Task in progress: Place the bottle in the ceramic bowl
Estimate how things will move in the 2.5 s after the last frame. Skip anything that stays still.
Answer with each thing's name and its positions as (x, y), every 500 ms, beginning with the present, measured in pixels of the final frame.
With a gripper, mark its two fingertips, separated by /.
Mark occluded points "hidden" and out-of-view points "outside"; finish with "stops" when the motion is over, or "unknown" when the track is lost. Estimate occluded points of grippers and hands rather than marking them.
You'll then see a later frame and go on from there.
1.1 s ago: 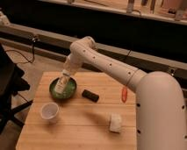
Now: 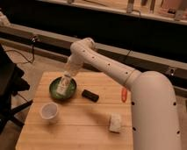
clear bottle with white label: (64, 84) (64, 84) (64, 83) (64, 81) (76, 76) (95, 67)
robot's right gripper: (72, 73)/(71, 72) (72, 74)/(71, 73) (75, 75)/(66, 68) (78, 76)/(63, 64) (78, 77)/(64, 65) (77, 76)/(65, 66)

